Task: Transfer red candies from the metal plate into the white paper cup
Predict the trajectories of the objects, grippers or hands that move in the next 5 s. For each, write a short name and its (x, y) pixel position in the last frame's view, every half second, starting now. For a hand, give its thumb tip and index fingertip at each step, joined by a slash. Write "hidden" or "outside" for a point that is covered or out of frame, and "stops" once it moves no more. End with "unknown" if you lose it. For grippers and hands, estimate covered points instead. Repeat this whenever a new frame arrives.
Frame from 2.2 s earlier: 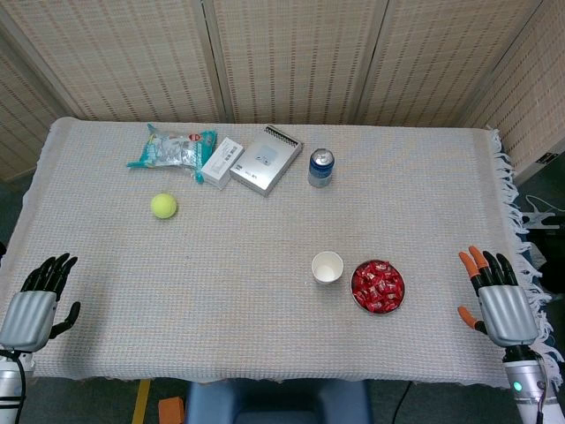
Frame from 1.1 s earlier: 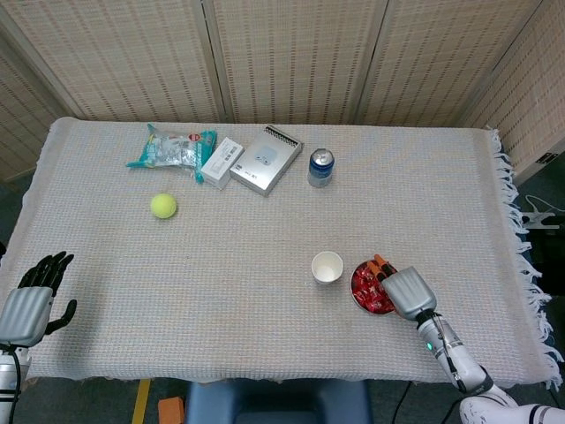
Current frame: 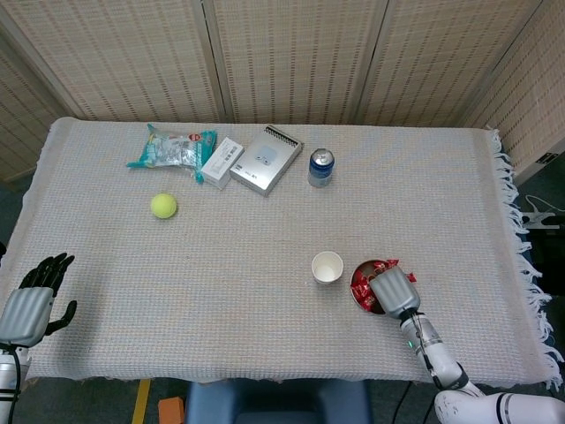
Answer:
red wrapped candy: hidden hidden hidden (348, 273) (335, 272) (326, 272) hidden (326, 271) stops
right robot hand: (378, 302)/(368, 280) (375, 296)/(368, 281) (373, 292)/(366, 278) (358, 281)/(351, 264) (337, 274)/(329, 256) (328, 273)/(320, 255) (326, 274)/(316, 251) (327, 275)/(316, 243) (370, 288)/(357, 248) (377, 295)/(363, 259) (373, 300)/(358, 269)

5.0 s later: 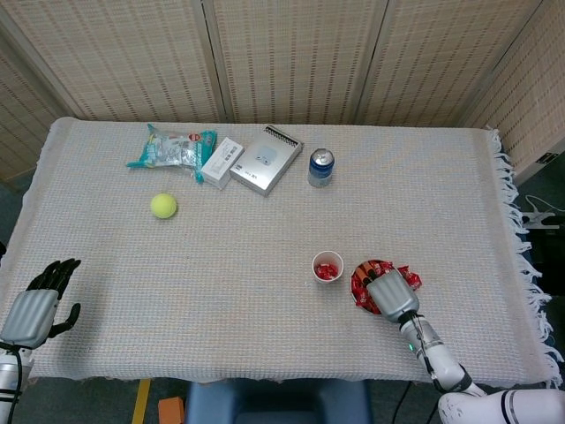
right robot hand: (373, 300)/(358, 269) (369, 302)/(356, 272) (368, 303)/(357, 275) (367, 304)/(357, 280) (365, 303)/(357, 283) (365, 302)/(357, 285) (367, 300)/(359, 285) (371, 296)/(363, 283) (350, 269)/(341, 247) (329, 264)/(319, 241) (318, 269)/(305, 243)

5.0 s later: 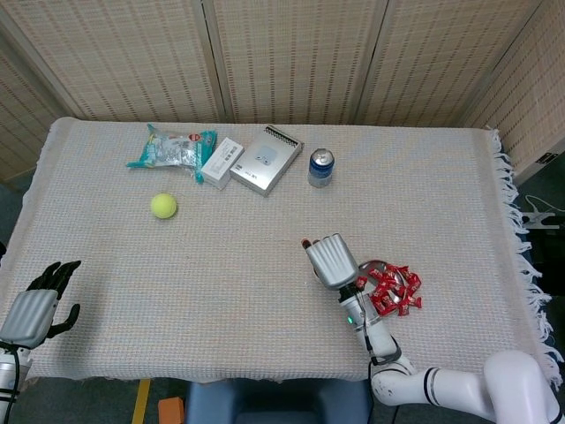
red wrapped candy: (413, 282) (413, 282) (413, 282) hidden hidden hidden hidden hidden hidden hidden (410, 297)
right robot hand: (318, 269)/(305, 243) (328, 275)/(311, 237) (374, 287)/(352, 241) (413, 306)/(394, 263) (418, 305)/(401, 265) (416, 303)/(405, 272) (414, 301)/(407, 280) (411, 300)/(406, 284) (411, 302)/(408, 287) (413, 301)/(409, 286) (394, 287)/(387, 269)

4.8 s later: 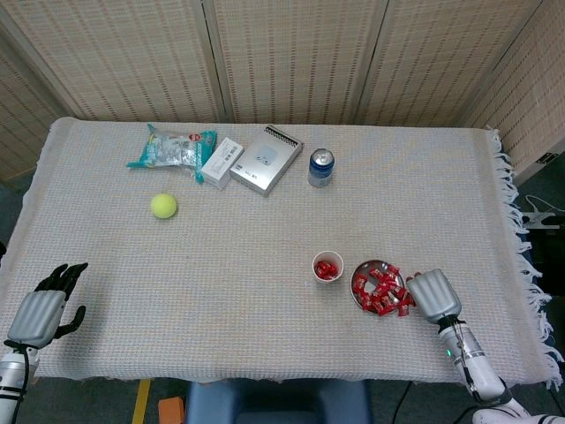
red wrapped candy: (410, 297) hidden (409, 292) (409, 292) hidden (409, 292) (409, 292) (409, 294) (408, 292) (382, 278) (337, 263)
right robot hand: (415, 299)/(409, 281) (363, 269)/(354, 252) (332, 272)/(323, 251) (338, 278)/(320, 240) (390, 301)/(373, 266) (421, 307)/(409, 275) (416, 302)/(408, 276) (412, 302)/(406, 281) (411, 299)/(406, 282) (385, 284)/(380, 269) (341, 268)/(334, 249)

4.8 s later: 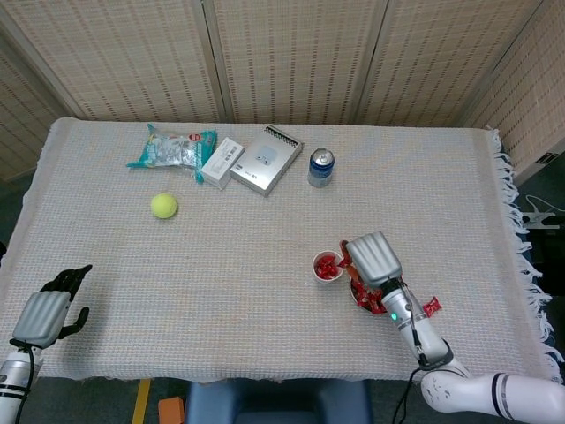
red wrapped candy: hidden (402, 308) hidden (402, 308) (402, 309) (404, 311) (368, 283) (335, 267) (326, 265) stops
red wrapped candy: (345, 262) (326, 263) stops
right robot hand: (349, 268)/(344, 255) (330, 269)/(319, 240) (383, 300)/(372, 268) (412, 317)/(403, 293) (406, 317)/(399, 300) (405, 315)/(401, 303) (369, 288)/(368, 275) (337, 272)/(334, 257) (352, 275)/(342, 252) (418, 305)/(406, 278) (439, 317)/(429, 295)

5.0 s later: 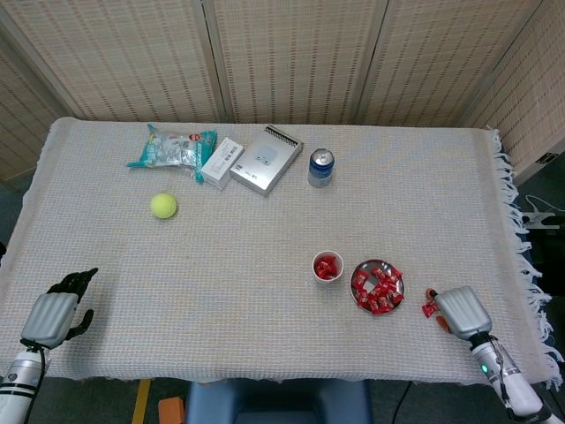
red wrapped candy: (432, 307) (433, 311) (428, 305) (366, 269) (327, 261) stops
right robot hand: (439, 317)/(429, 295) (435, 316)/(430, 302) (427, 310)/(426, 298) (366, 276)/(364, 263) (327, 268)/(323, 254) (331, 266)/(321, 240) (368, 284)/(354, 256) (379, 297)/(367, 271) (379, 302)/(371, 281) (377, 299)/(370, 281) (354, 283)/(349, 268)

